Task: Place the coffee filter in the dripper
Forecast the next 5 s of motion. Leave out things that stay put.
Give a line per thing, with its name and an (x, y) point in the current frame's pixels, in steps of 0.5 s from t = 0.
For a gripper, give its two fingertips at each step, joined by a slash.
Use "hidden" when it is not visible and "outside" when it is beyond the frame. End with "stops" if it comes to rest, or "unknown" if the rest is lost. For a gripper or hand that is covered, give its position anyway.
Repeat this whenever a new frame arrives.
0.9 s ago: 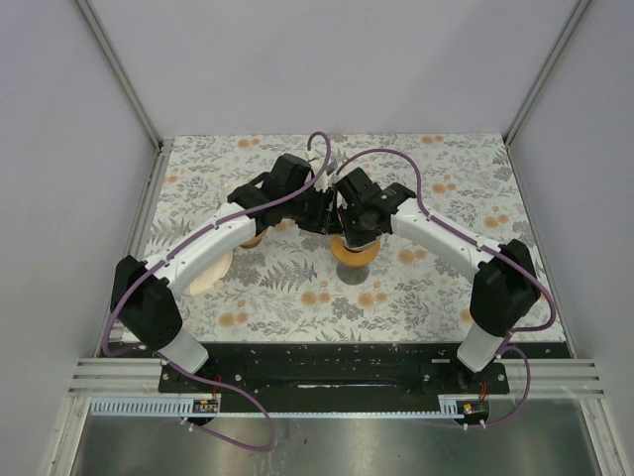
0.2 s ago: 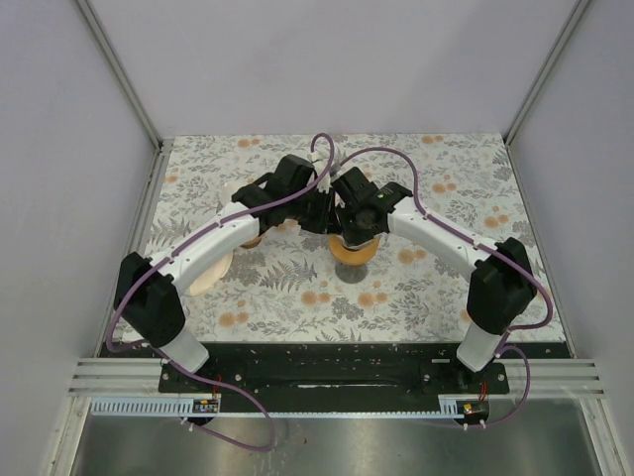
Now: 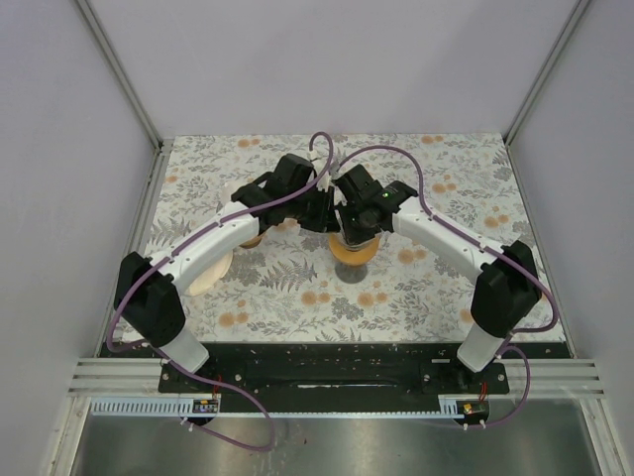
robot's left gripper: (337, 228)/(339, 228) (336, 224)/(337, 224) (334, 225)/(338, 226) (328, 216)/(343, 222) (272, 171)/(272, 171) (240, 204)/(240, 204) (243, 220)/(243, 220) (245, 217)/(245, 217) (244, 213)/(247, 215) (239, 203)/(246, 206) (236, 198)/(244, 203)
robot's right gripper: (351, 241)/(351, 241) (350, 237)/(350, 237) (353, 220)/(353, 220) (360, 215)/(360, 215) (368, 208)/(368, 208) (370, 208)/(370, 208) (373, 210)/(373, 210) stops

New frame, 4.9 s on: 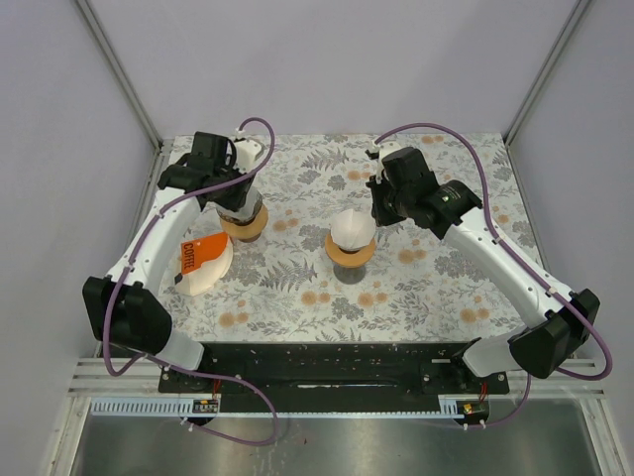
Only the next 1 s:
robot's left gripper: (236, 199)/(244, 203) (201, 167)/(220, 175) (129, 189)/(168, 181)
robot's right gripper: (375, 213)/(375, 213) (386, 203)/(397, 200) (436, 179)/(473, 187)

